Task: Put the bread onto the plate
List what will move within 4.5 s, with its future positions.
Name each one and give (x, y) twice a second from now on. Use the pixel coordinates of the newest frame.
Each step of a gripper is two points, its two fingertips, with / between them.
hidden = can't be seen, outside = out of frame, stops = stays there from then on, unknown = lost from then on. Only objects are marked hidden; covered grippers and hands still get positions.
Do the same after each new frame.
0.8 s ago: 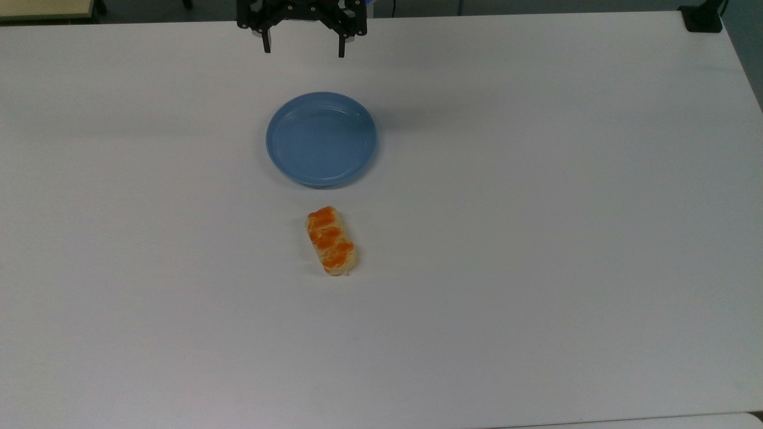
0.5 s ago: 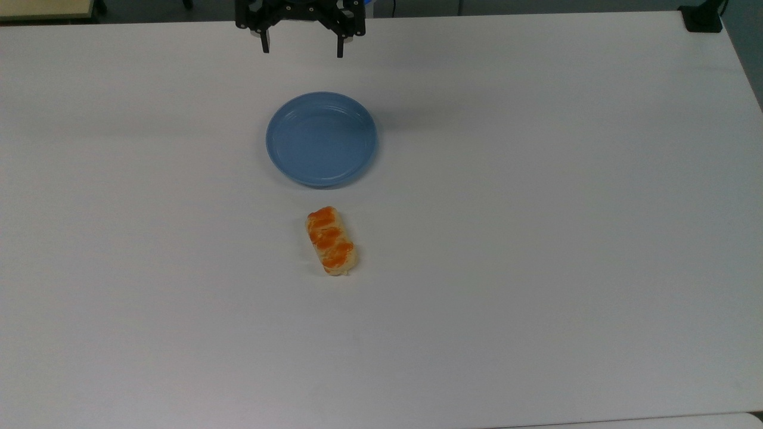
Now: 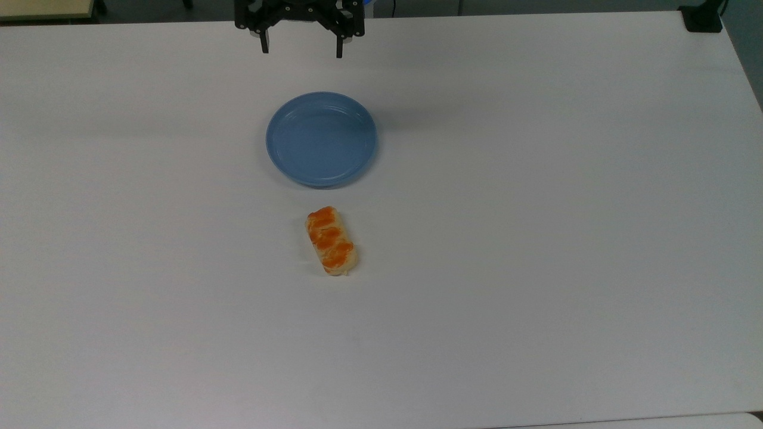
golden bread: (331, 241) (331, 241) (331, 241) (331, 244) (321, 210) (317, 156) (322, 130) (322, 134) stops
gripper: (270, 48)/(335, 52) (281, 98)/(344, 97) (301, 221)/(353, 218) (311, 240)/(347, 238) (317, 227)/(328, 227) (312, 146)/(322, 146) (318, 127)/(328, 126) (304, 134)/(336, 131) (284, 124)/(336, 120) (289, 79)/(351, 82)

